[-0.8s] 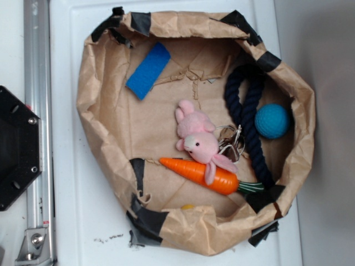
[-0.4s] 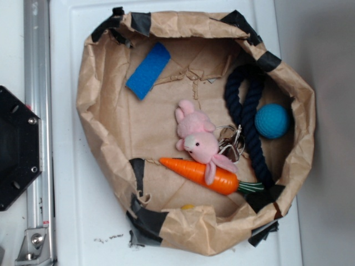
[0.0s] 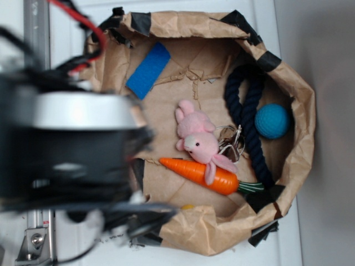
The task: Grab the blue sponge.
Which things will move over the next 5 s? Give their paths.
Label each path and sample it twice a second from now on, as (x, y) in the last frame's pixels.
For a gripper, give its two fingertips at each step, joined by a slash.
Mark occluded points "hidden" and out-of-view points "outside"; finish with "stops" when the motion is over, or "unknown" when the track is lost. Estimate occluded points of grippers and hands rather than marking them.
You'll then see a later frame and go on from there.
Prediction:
blue sponge: (148, 71) (148, 71) (148, 71) (148, 71) hidden hidden (150, 70) (154, 75) (157, 82) hidden hidden
black robot gripper: outside outside (143, 60)/(183, 91) (134, 57)/(173, 92) (125, 60)/(166, 93) (134, 59)/(172, 88) (141, 59)/(172, 85) (148, 64)/(172, 83) (152, 71)/(173, 88) (174, 89)/(197, 111) (187, 85)/(212, 109)

